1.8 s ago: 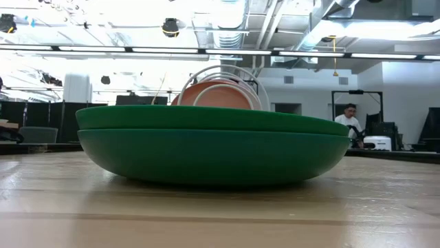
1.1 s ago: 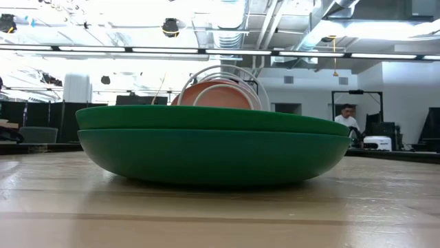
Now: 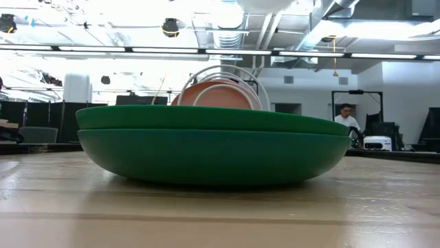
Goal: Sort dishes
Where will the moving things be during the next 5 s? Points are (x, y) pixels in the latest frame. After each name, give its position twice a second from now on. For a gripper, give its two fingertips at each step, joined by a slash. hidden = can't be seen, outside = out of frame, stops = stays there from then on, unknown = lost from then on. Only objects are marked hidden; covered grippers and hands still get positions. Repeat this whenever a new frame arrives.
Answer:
white plate: (265, 2) (279, 10) (300, 3) (298, 13) (289, 43) (280, 9) (280, 5) (271, 3) (257, 5) (251, 6) (246, 4)
robot's right gripper: outside outside outside outside (309, 30)/(309, 30) outside outside outside outside outside outside

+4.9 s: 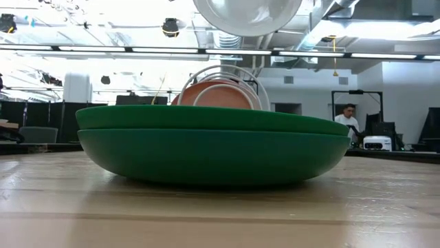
white plate: (247, 4) (242, 6) (239, 7) (238, 7) (236, 9) (231, 15) (215, 29) (213, 12) (217, 4) (227, 14) (228, 24)

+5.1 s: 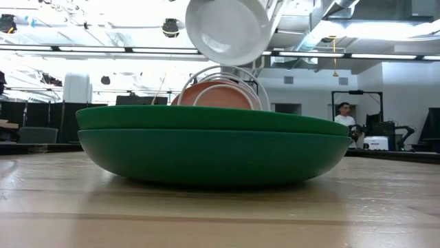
white plate: (228, 26) (225, 36) (223, 45) (224, 49) (221, 47) (219, 58) (219, 69) (221, 73) (224, 79) (223, 87) (223, 95)
robot's left gripper: outside (213, 1)/(213, 1) (211, 9)/(211, 9) (212, 16)/(212, 16) (209, 11)/(209, 11) (209, 25)/(210, 25) (210, 36)/(210, 36) (212, 37)/(212, 37) (215, 46)/(215, 46) (215, 52)/(215, 52) (213, 58)/(213, 58)

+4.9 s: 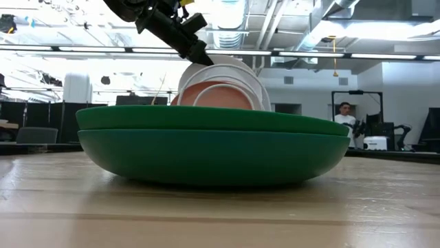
white plate: (223, 93) (222, 102) (221, 112) (224, 113) (222, 114) stops
robot's left gripper: (214, 57)/(214, 57) (213, 61)/(213, 61) (215, 76)/(215, 76) (219, 80)/(219, 80) (218, 81)/(218, 82) (216, 76)/(217, 78) (215, 56)/(216, 61) (202, 7)/(205, 10) outside outside outside

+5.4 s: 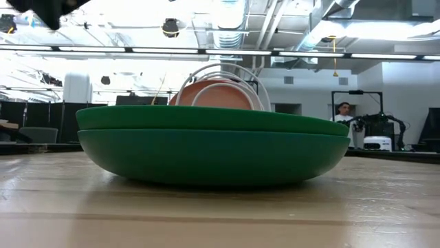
green shallow bowl: (212, 134) (212, 134) (212, 134) (212, 134) (212, 134) (212, 134) (212, 134) (212, 134) (217, 126) (223, 113) (221, 123)
dark teal shallow bowl: (213, 155) (213, 155) (213, 155) (213, 155) (213, 155) (213, 155) (213, 155) (213, 155) (217, 147) (222, 136) (219, 144)
robot's left gripper: (55, 29)/(23, 12) (72, 51)/(50, 39) (93, 69)/(82, 62) (103, 70)/(93, 60) (96, 75)/(83, 67) (109, 80)/(102, 72) (115, 87)/(108, 80) stops
robot's right gripper: outside outside outside outside (293, 51)/(297, 55) (296, 111)/(301, 115) (309, 130)/(312, 132) (314, 133)/(318, 136) (313, 133)/(318, 136) (328, 153)/(332, 156) (325, 153)/(329, 156)

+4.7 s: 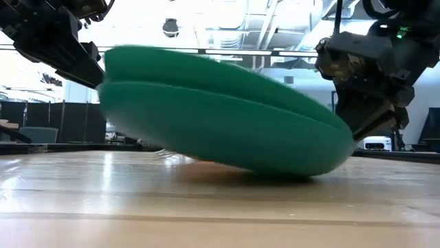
green shallow bowl: (226, 101) (217, 137) (217, 137) (211, 137) (198, 135) (181, 135) (172, 135) (159, 135) (145, 134) (135, 134) (148, 133)
dark teal shallow bowl: (225, 128) (215, 155) (215, 155) (209, 155) (196, 155) (179, 154) (168, 154) (156, 154) (142, 154) (134, 154) (150, 154)
robot's left gripper: (115, 87)/(107, 80) (119, 87)/(114, 81) (123, 89)/(118, 83) (129, 77)/(121, 69) (136, 82)/(130, 76) (136, 83)/(130, 76) (132, 87)/(126, 82) (125, 95)/(119, 92) (122, 89)/(116, 85) (97, 79)/(91, 71) (82, 104)/(76, 98)
robot's right gripper: (324, 152)/(328, 154) (324, 153)/(328, 156) (330, 152)/(334, 156) (343, 156)/(345, 160) (322, 123)/(325, 129) (310, 120)/(313, 125) (300, 148)/(304, 151) (295, 139)/(300, 142) (280, 106)/(283, 111) (244, 131)/(244, 131) (231, 151)/(231, 151)

